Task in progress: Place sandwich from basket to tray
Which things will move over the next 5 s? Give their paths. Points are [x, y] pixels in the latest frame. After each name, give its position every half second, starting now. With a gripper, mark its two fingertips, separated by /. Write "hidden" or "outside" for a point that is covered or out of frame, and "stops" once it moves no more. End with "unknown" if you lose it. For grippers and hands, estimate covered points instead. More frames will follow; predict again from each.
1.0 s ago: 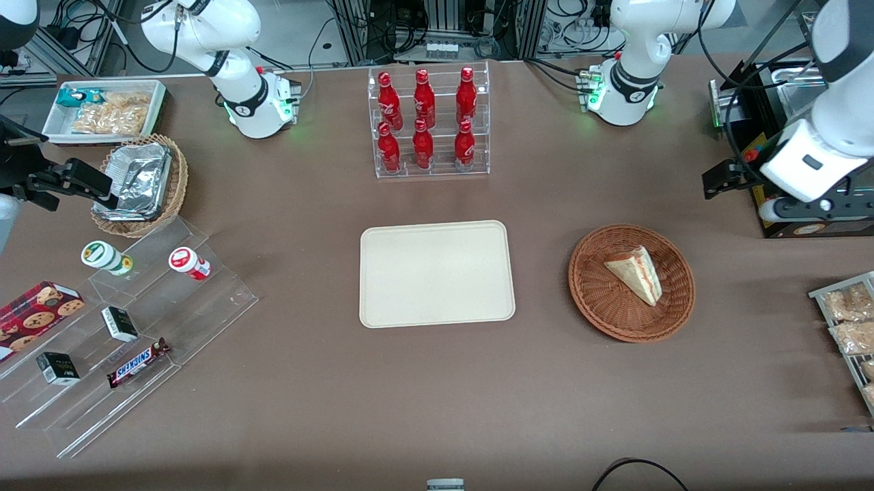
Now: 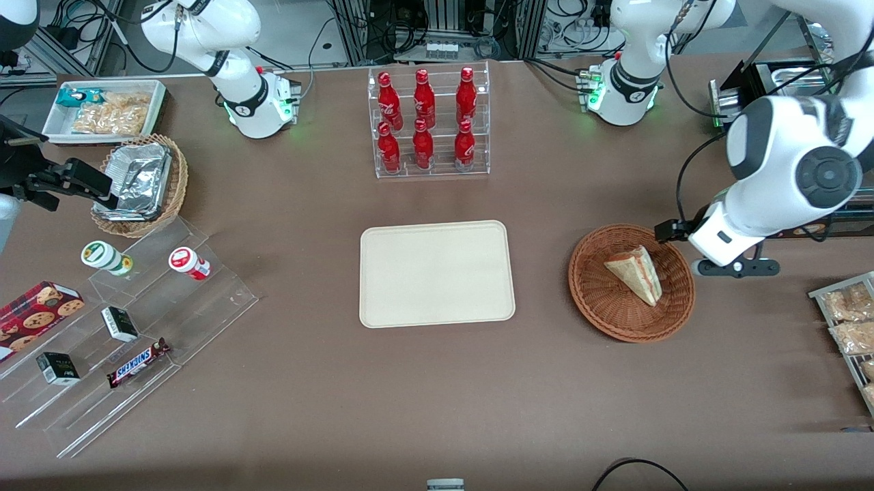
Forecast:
triangular sandwich: [635, 273] [635, 273] [635, 273] [635, 273] [635, 274] [614, 278] [578, 284] [535, 287] [486, 287] [451, 284] [437, 277]
gripper: [662, 239]/[707, 239] [638, 256]/[677, 247] [632, 263]/[660, 241] [628, 271]/[651, 245] [623, 271]/[640, 251] [628, 262]/[634, 257] [587, 263]/[593, 262] [533, 272]/[539, 271] [478, 270]/[484, 269] [446, 266]/[451, 265] [433, 258]/[439, 257]

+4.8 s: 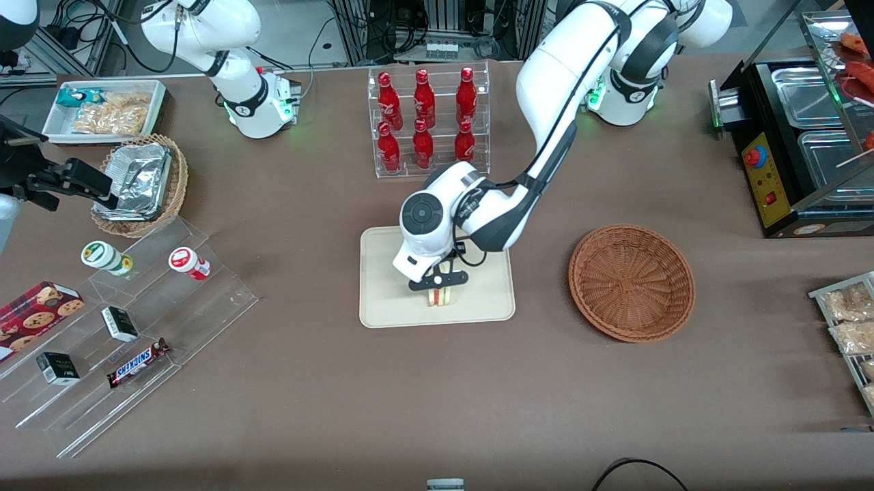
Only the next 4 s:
gripper: [436, 261]/[442, 260] [429, 256]/[438, 254] [414, 261]/[447, 255] [439, 270]/[478, 260] [511, 267]/[552, 257] [592, 250]/[637, 246] [662, 228]/[710, 224] [697, 203]/[750, 198] [721, 188]/[776, 184]

